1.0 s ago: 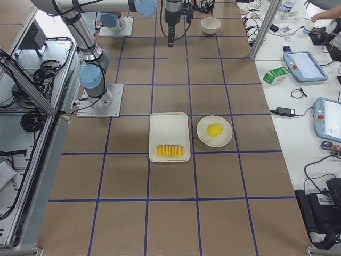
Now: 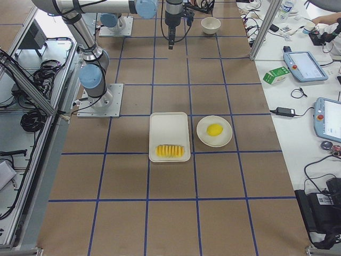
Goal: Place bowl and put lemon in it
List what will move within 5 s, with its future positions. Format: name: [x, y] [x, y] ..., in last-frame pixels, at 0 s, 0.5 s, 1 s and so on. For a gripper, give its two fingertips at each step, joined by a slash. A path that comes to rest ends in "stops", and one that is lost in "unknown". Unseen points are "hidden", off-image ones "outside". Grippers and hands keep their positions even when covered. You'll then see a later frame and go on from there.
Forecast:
white bowl: [210, 26] [210, 26] [210, 26] [210, 26] [210, 25] [209, 25] [209, 25] [208, 25] [205, 30] [200, 40] [195, 50]
yellow lemon: [215, 130] [215, 130] [215, 130] [215, 130] [215, 130] [215, 130] [215, 130] [215, 130] [214, 128] [213, 125] [212, 122]
left gripper: [170, 50]/[170, 46] [180, 65]/[180, 62] [189, 81]/[189, 77] [198, 96]/[198, 92] [207, 110]/[207, 104] [216, 124]/[215, 116] [220, 132]/[219, 124] [219, 136]/[218, 127] [218, 135]/[217, 127] [216, 131]/[215, 123] [215, 128]/[214, 120]
right gripper: [206, 12]/[206, 9] [206, 13]/[206, 11] [206, 15]/[206, 12] [206, 17]/[206, 14] [207, 18]/[207, 15] [208, 20]/[208, 17] [208, 20]/[208, 18] [207, 19]/[207, 17] [204, 24]/[204, 22] [199, 34]/[199, 32] [193, 43]/[193, 41]

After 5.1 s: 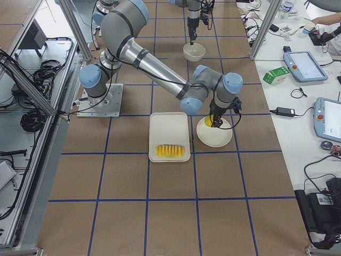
yellow lemon: [212, 121] [210, 97] [208, 73] [205, 57] [200, 50] [196, 42] [192, 43] [190, 47] [189, 50] stops
left gripper: [215, 127]/[214, 119] [212, 102]/[211, 95] [209, 77]/[209, 71] [205, 62]/[205, 55] [200, 54]/[200, 48] [195, 47]/[195, 41] [191, 47]/[192, 42] [189, 50]/[190, 45] [188, 53]/[189, 48] [188, 54]/[189, 49] [188, 51]/[189, 45]
right gripper: [192, 45]/[192, 43] [190, 43]/[190, 40] [189, 40]/[189, 37] outside outside outside outside outside outside outside outside

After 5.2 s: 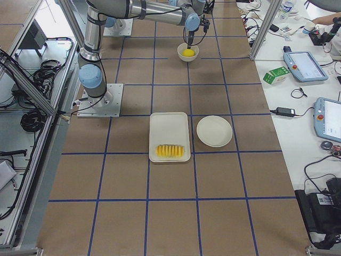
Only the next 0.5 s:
left gripper: [189, 49]/[189, 43] [182, 45]/[183, 40]

